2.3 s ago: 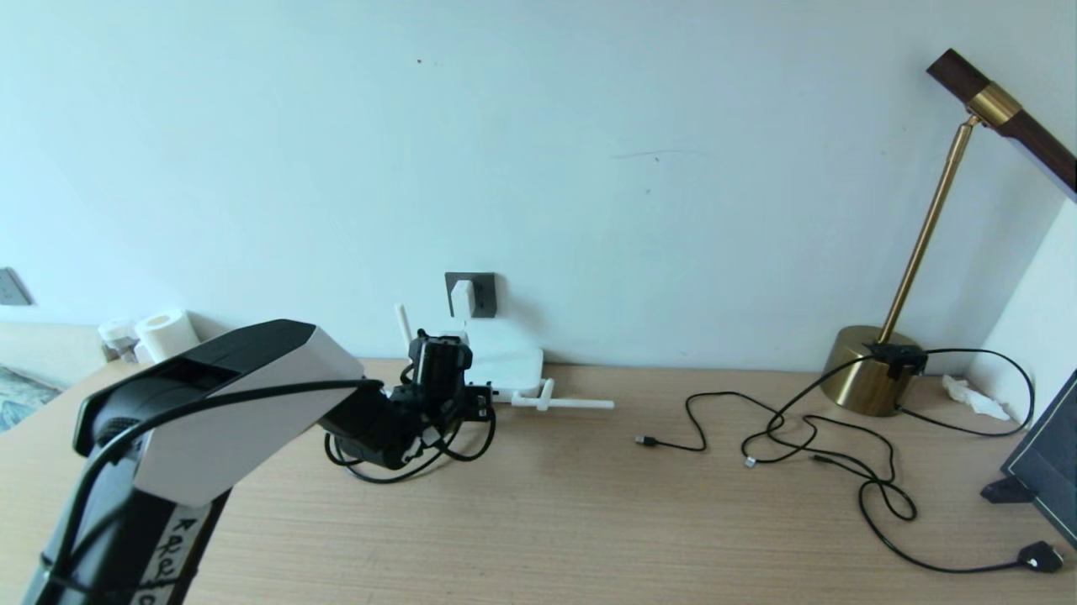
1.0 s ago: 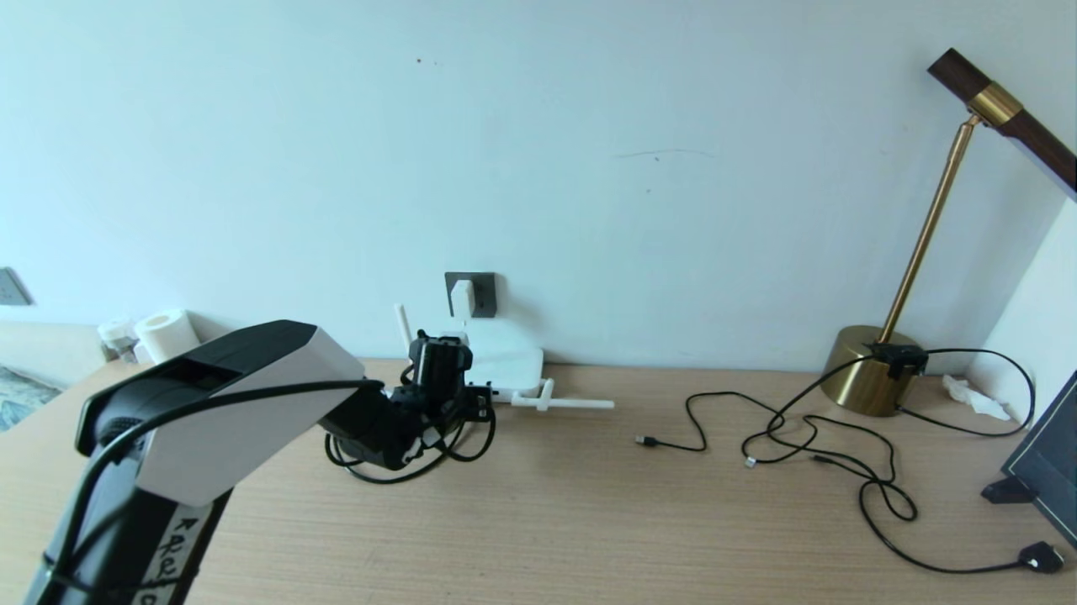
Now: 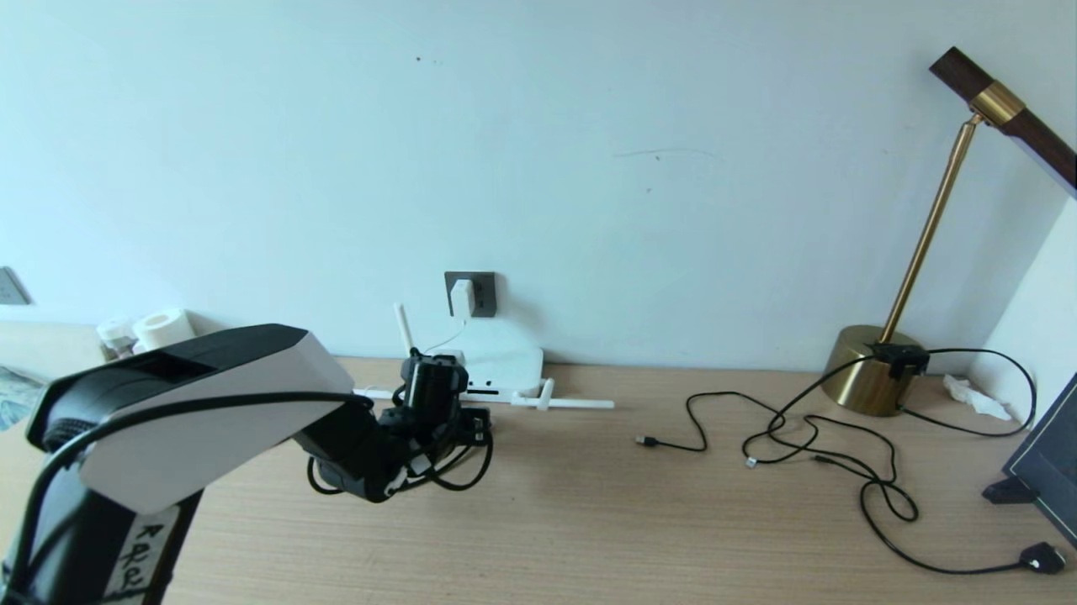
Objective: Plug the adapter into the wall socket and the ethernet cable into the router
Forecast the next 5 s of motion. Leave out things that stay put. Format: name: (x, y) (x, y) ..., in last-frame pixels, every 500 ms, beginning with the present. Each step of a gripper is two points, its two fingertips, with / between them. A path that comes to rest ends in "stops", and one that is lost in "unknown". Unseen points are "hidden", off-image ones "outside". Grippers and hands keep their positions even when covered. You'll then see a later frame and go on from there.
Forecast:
robot's left gripper: (459, 414)/(461, 415) (452, 422)/(454, 422) (418, 492)/(420, 492) (407, 493)/(409, 494) (395, 486)/(429, 501) (392, 454)/(439, 488) (420, 398)/(463, 442) (433, 399)/(475, 452) (436, 409)/(479, 465) stops

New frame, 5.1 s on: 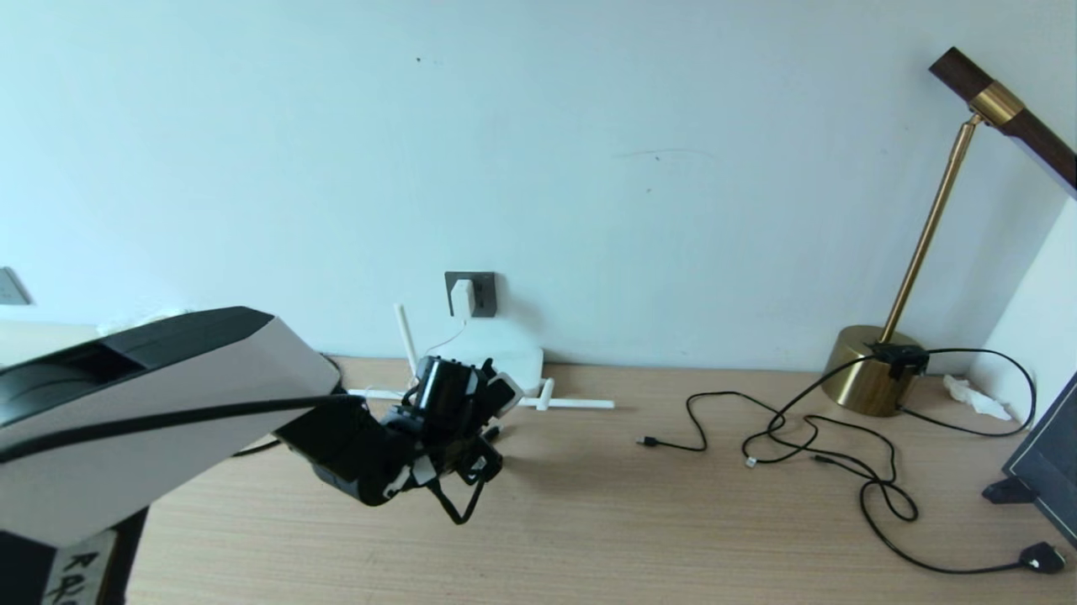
black ethernet cable: (345, 427) (345, 427) (346, 427) (346, 427) (347, 427) (347, 427) (348, 427) (354, 437) (357, 445) (365, 442) (365, 442)
robot's left gripper: (444, 408)/(488, 459) (441, 410)/(483, 461) (433, 411)/(475, 461) (436, 407)/(478, 456) (438, 409)/(480, 457) (452, 425)/(474, 451) (465, 444)/(468, 447) (468, 456)/(471, 459) (470, 458)/(474, 460) (468, 452)/(470, 452) (454, 454)/(456, 454)

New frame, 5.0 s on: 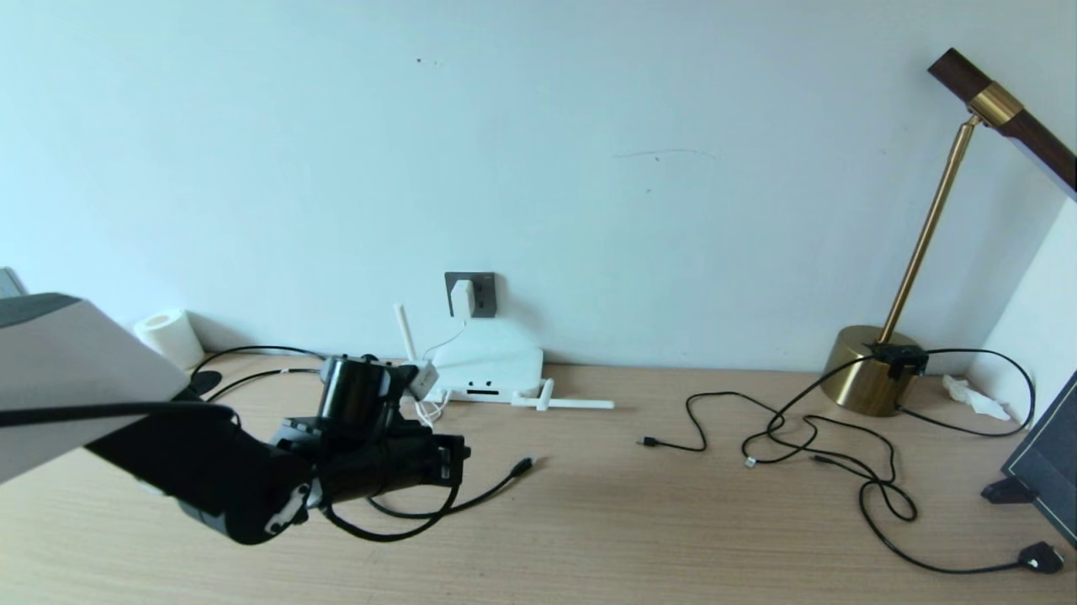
black ethernet cable: (365, 442) (365, 442) (365, 442) (365, 442) (363, 442) (356, 441) (349, 441) (318, 418) (303, 392) (303, 384) (313, 383)
robot's left gripper: (454, 454)/(456, 454) (447, 450)/(457, 457) (476, 441)/(504, 479) (490, 465)/(520, 515) (490, 473)/(512, 510) (493, 499)/(494, 501) (487, 502)/(488, 504) (429, 441)/(430, 443) (393, 367)/(395, 369) (389, 342)/(390, 344) (409, 335)/(411, 338)

